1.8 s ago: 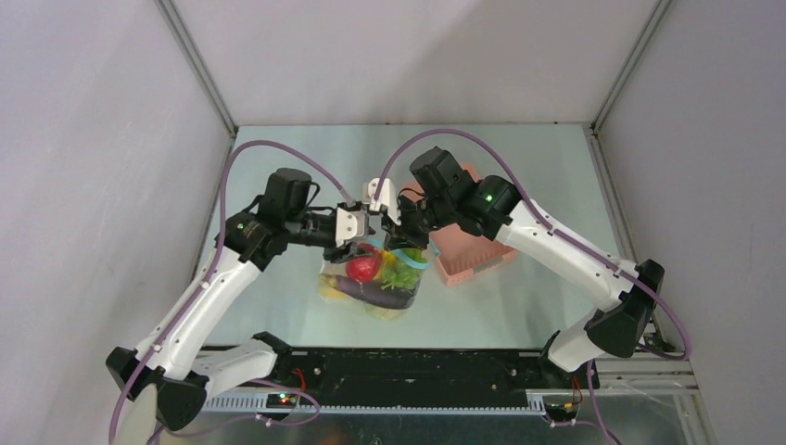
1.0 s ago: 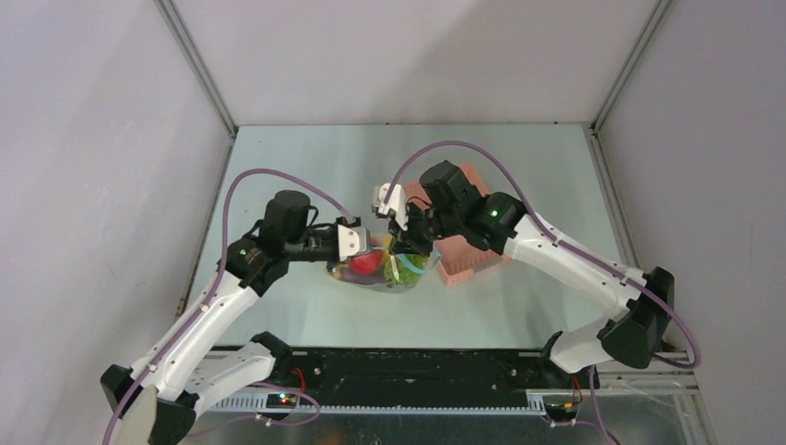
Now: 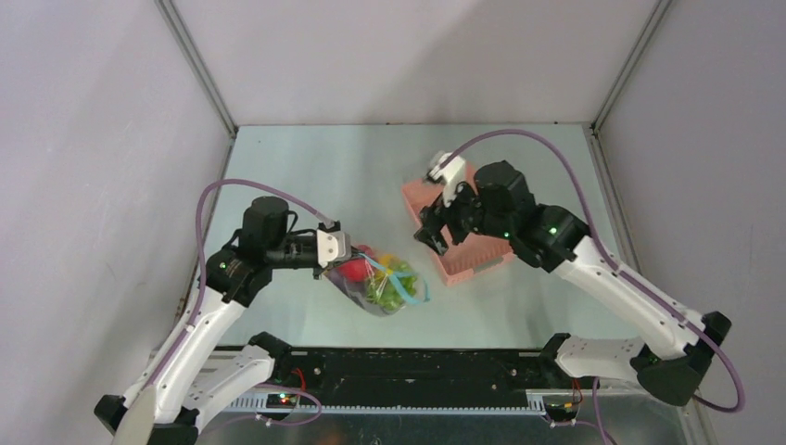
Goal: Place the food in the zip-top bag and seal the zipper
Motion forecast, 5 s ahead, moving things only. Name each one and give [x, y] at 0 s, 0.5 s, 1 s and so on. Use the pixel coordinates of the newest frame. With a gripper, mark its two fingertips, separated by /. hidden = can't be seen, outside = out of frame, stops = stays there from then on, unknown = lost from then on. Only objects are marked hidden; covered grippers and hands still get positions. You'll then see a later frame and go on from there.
clear zip-top bag of toy food: [377, 280] [378, 280] [387, 273] [399, 263] [399, 256] [376, 272] [396, 263] [394, 275] [392, 272] [392, 270] [400, 265]
left gripper: [360, 252]/[359, 257] [358, 254]/[357, 259] [363, 249]/[362, 253] [370, 241]/[371, 244] [368, 234]/[370, 239] [367, 240]/[369, 245] [368, 238]/[370, 254] [369, 231]/[373, 273] [382, 243]/[380, 275] [389, 250]/[387, 267] [390, 243]/[390, 248]
right gripper: [420, 234]/[441, 253] [423, 268]/[443, 282] [414, 267]/[427, 276] [402, 252]/[405, 258] [431, 226]/[433, 231] [418, 240]/[421, 245] [434, 235]/[436, 240] [416, 242]/[419, 247] [413, 240]/[415, 245] [413, 238]/[416, 243] [429, 239]/[432, 244]

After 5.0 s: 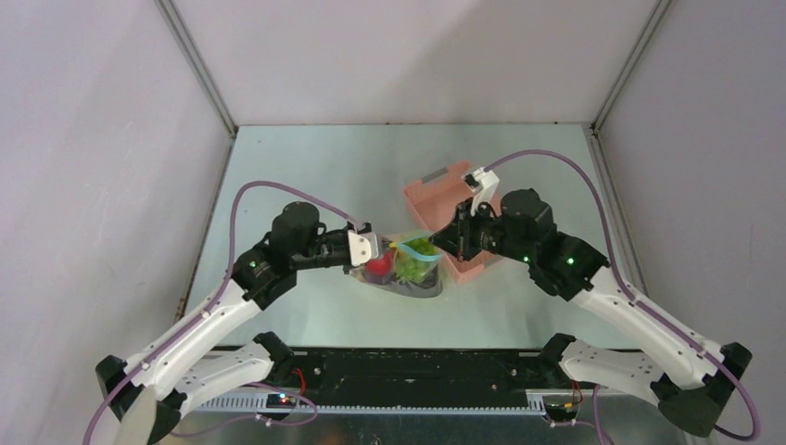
clear zip-top bag of toy food: [400, 264] [388, 271] [382, 265] [379, 264] [378, 268] [378, 271] [376, 273] [376, 273] [376, 273] [379, 273] [395, 277]
left gripper: [391, 243]/[391, 248] [386, 235]/[387, 240] [387, 237]/[389, 242] [387, 242]/[388, 247] [385, 249]/[385, 254] [385, 254]/[385, 258] stops
right gripper: [430, 238]/[432, 243] [410, 256]/[413, 261] [429, 236]/[423, 253] [414, 240]/[412, 263] [395, 246]/[398, 268] [390, 245]/[394, 266] [386, 248]/[390, 268] [382, 253]/[387, 268] [383, 257]/[386, 262] [392, 255]/[394, 260] [404, 256]/[406, 260]

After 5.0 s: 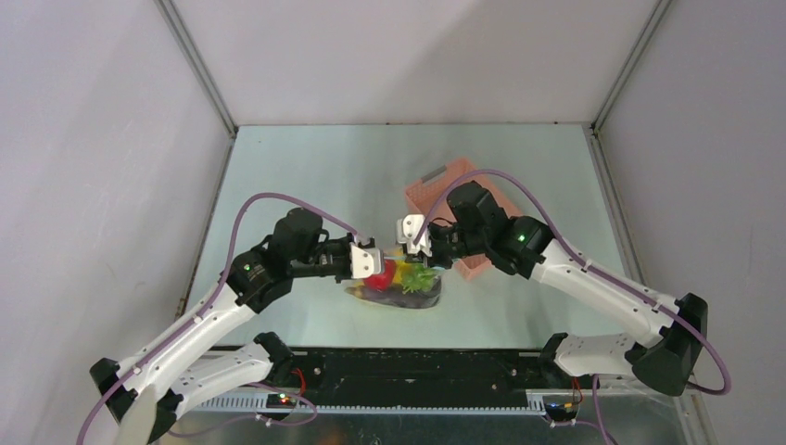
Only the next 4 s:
clear zip-top bag of toy food: [397, 278] [392, 281] [392, 274] [391, 276] [398, 275] [401, 273] [397, 272] [390, 264] [373, 237]
left gripper: [386, 257]/[386, 262] [383, 250]/[382, 270] [401, 251]/[400, 258] [402, 255]/[401, 260] [402, 256]/[402, 261] [403, 256]/[403, 261] [401, 251]/[401, 256] [389, 226]/[388, 253] [360, 166]/[387, 189]
right gripper: [405, 256]/[408, 261] [399, 257]/[402, 262] [404, 252]/[406, 257] [408, 254]/[411, 259] [428, 254]/[431, 259] [449, 252]/[451, 256] [467, 238]/[465, 259] [495, 213]/[475, 249] [529, 192]/[485, 218]

